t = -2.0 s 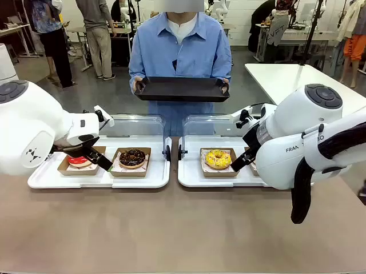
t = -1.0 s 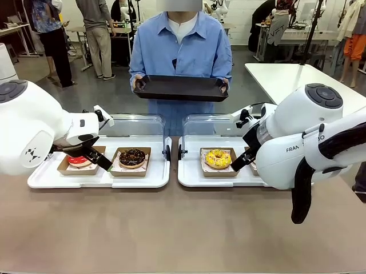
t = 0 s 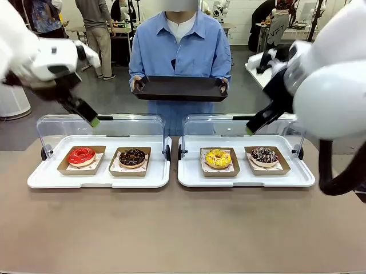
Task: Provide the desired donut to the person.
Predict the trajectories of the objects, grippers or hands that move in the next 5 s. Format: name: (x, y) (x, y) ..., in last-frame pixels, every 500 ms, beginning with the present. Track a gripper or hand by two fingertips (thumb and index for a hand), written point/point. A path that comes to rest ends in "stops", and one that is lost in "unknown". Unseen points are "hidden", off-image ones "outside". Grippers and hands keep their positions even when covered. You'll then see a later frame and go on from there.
hand on the left: (141, 79)/(138, 87) (142, 79)/(139, 87) (142, 78)/(139, 87) (142, 78)/(139, 87) (142, 77)/(139, 87) (142, 77)/(139, 86) (142, 77)/(139, 86) (142, 77)/(139, 86) (135, 78)/(138, 94) (103, 88)/(99, 102) (70, 98)/(59, 111)
robot's left gripper: (95, 121)/(74, 108) (83, 86)/(60, 74) (84, 89)/(61, 76) (83, 90)/(69, 83) (55, 85)/(60, 84) (41, 84)/(49, 81) (35, 86)/(46, 79) (37, 87)/(48, 79) stops
robot's right gripper: (274, 116)/(251, 130) (298, 78)/(270, 95) (299, 77)/(270, 95) (288, 82)/(273, 98) (291, 84)/(293, 97) (319, 89)/(323, 100) (337, 99)/(343, 111) (340, 97)/(347, 110) stops

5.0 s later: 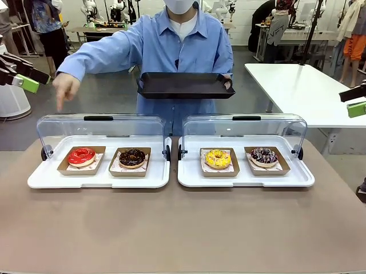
hand on the left: (70, 98)/(59, 111) (75, 94)/(68, 112) (72, 92)/(66, 110) (71, 90)/(66, 108) (74, 90)/(71, 108) (77, 89)/(73, 107) stops
robot's left gripper: (38, 88)/(48, 80) (38, 88)/(48, 80) (38, 90)/(48, 82) (16, 151)/(35, 131) (4, 160)/(27, 139) (2, 160)/(26, 140) (36, 169)/(52, 148) (56, 182)/(69, 162) (56, 182)/(69, 162) (68, 181)/(80, 161) (81, 178)/(92, 160)

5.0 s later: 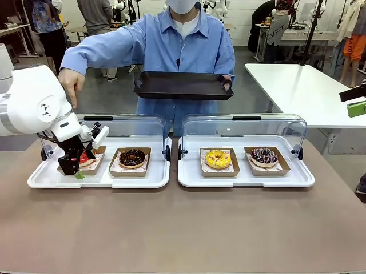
red glazed donut in cardboard box: (82, 160) (82, 160) (82, 160) (84, 160) (84, 158) (62, 162) (32, 147) (24, 108) (25, 108) (25, 108) (32, 100)
black serving tray: (184, 86) (184, 86) (184, 86) (184, 87) (183, 89) (182, 90) (182, 87) (183, 88) (180, 86) (173, 92) (170, 101)
hand on the left: (79, 91)/(75, 108) (79, 91)/(75, 108) (79, 91)/(74, 107) (108, 85)/(106, 97) (138, 78)/(137, 89) (142, 81)/(138, 91) (144, 79)/(138, 88) (144, 79)/(138, 89) (140, 77)/(134, 86) (129, 82)/(120, 91) (126, 89)/(116, 100)
hand on the right: (222, 76)/(227, 87) (222, 76)/(227, 87) (222, 76)/(227, 87) (223, 77)/(227, 88) (222, 79)/(226, 90) (222, 78)/(226, 90) (224, 76)/(228, 87) (224, 77)/(228, 88) (222, 73)/(226, 85) (220, 80)/(227, 94) (220, 88)/(227, 101)
robot's left gripper: (81, 178)/(92, 160) (85, 179)/(96, 162) (87, 179)/(94, 168) (90, 175)/(92, 173) (89, 171)/(89, 171) (68, 173)/(68, 173) (40, 158)/(40, 158) (29, 119)/(29, 118) stops

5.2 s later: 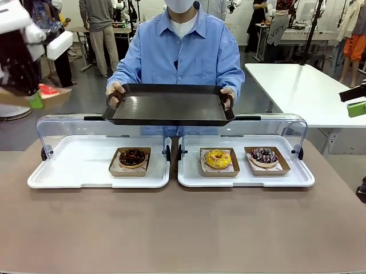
red glazed donut in cardboard box: (34, 96) (89, 67) (130, 77) (133, 88) (133, 92) (134, 96) (133, 97) (132, 98) (131, 98) (132, 95) (139, 87)
black serving tray: (169, 104) (168, 104) (168, 104) (168, 103) (168, 103) (167, 103) (165, 104) (164, 104) (164, 103) (165, 101) (170, 92)
hand on the left: (124, 92)/(115, 103) (123, 92)/(114, 103) (119, 90)/(114, 103) (118, 89)/(114, 103) (118, 89)/(114, 103) (117, 89)/(113, 103) (116, 89)/(112, 103) (115, 90)/(110, 104) (114, 90)/(110, 104) (115, 88)/(112, 101) (121, 81)/(119, 92)
hand on the right: (221, 91)/(226, 104) (220, 91)/(226, 104) (219, 90)/(226, 103) (219, 90)/(226, 103) (218, 90)/(225, 103) (218, 90)/(225, 103) (217, 89)/(223, 103) (215, 89)/(221, 103) (214, 88)/(221, 102) (214, 87)/(220, 100) (213, 81)/(220, 91)
robot's left gripper: (38, 108)/(38, 108) (100, 70)/(100, 70) (144, 81)/(144, 81) (145, 92)/(145, 92) (146, 98)/(147, 93) (147, 99)/(147, 93) (145, 99)/(147, 89) (138, 94)/(142, 84) (87, 97)/(98, 82) (61, 126)/(74, 106) (62, 124)/(75, 104)

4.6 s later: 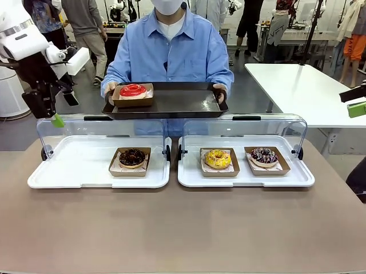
red glazed donut in cardboard box: (133, 95) (141, 86) (147, 88) (148, 90) (149, 90) (147, 90) (146, 89) (147, 88) (146, 87) stops
black serving tray: (165, 100) (171, 90) (174, 93) (174, 94) (174, 94) (171, 94) stops
hand on the left: (115, 87)/(112, 100) (123, 79)/(121, 90) (130, 82)/(129, 92) (133, 84)/(130, 94) (134, 85)/(132, 94) (133, 85)/(130, 94) (133, 85)/(130, 94) (134, 84)/(130, 94) (133, 83)/(129, 92) stops
hand on the right: (213, 86)/(220, 99) (213, 79)/(220, 88) (212, 85)/(217, 92) (212, 86)/(218, 93) (213, 86)/(218, 94) (215, 84)/(220, 96) (240, 73)/(247, 80) (280, 94)/(286, 101) (272, 90)/(281, 108) (268, 90)/(279, 108) (269, 90)/(279, 109)
robot's left gripper: (61, 125)/(74, 105) (62, 124)/(75, 104) (60, 113)/(74, 93) (10, 111)/(28, 88) outside/(3, 104) stops

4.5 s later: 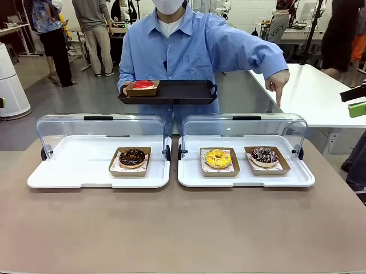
robot's right gripper: (341, 99)/(348, 112) (341, 99)/(348, 113) (336, 120)/(349, 139) (315, 128)/(327, 149) (298, 134)/(305, 155) (296, 135)/(303, 156) (296, 135)/(303, 155) (294, 143)/(302, 164) (291, 157)/(299, 178) (285, 160)/(291, 179) (281, 161)/(286, 179)

